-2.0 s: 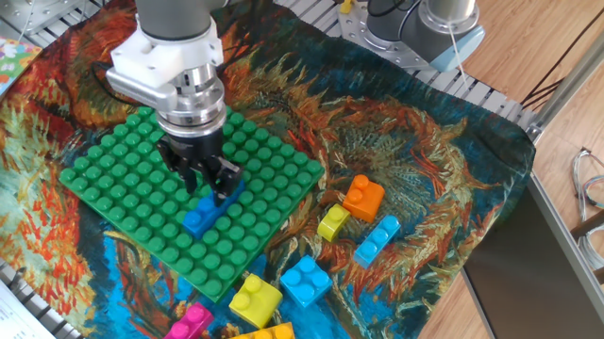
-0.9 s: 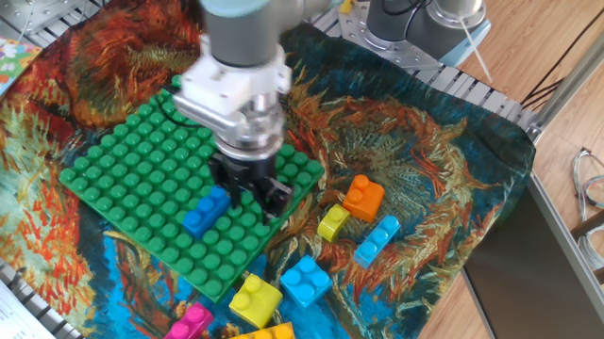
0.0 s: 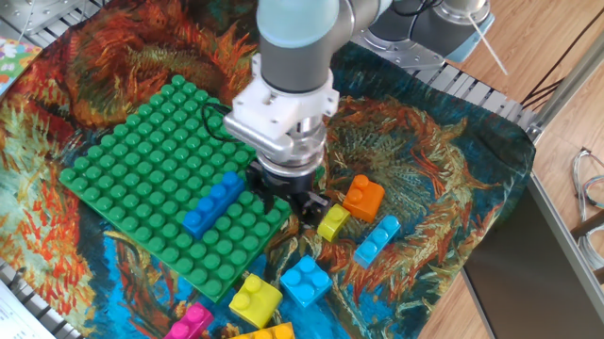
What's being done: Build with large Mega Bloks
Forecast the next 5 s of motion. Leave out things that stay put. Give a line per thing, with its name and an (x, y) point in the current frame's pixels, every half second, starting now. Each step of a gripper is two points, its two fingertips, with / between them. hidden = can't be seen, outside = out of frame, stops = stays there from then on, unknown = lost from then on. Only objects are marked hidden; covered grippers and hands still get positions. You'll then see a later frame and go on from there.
gripper: (303, 230)/(272, 212) (321, 233)/(287, 215) (339, 235)/(304, 217) (345, 225)/(310, 208) (344, 219)/(311, 202) (347, 227)/(316, 209) (345, 234)/(315, 216) (338, 236)/(318, 225) (330, 232)/(324, 229) (327, 224)/(326, 224) (331, 220)/(330, 220)

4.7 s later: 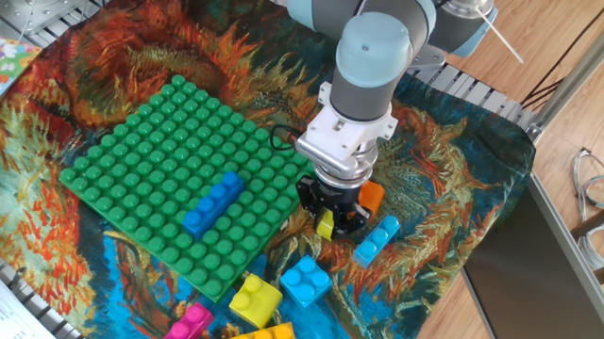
small yellow two-stud block: (331, 220) (339, 206) (343, 196) (338, 194) (324, 191) (300, 180) (279, 175) (263, 174) (240, 176) (222, 178) (221, 177)
orange block: (363, 199) (369, 191) stops
gripper: (327, 223)/(327, 222) (335, 218)/(335, 217) (339, 205)/(338, 205) (337, 205)/(336, 204) (324, 202)/(324, 202) (301, 189)/(300, 189) (276, 184)/(275, 184) (255, 185)/(254, 184) (225, 191)/(225, 191) (216, 187)/(216, 187) (215, 185)/(214, 185)

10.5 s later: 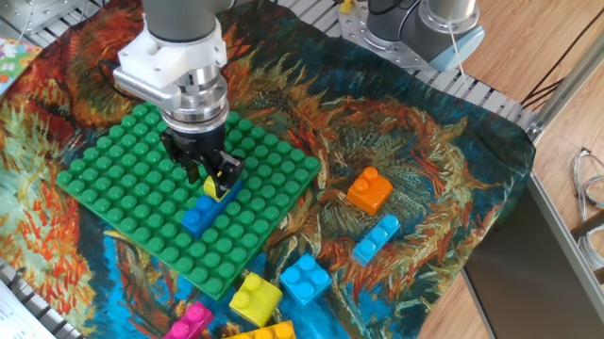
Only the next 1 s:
gripper: (223, 195)/(198, 182) (213, 181)/(193, 172) (196, 168)/(195, 168)

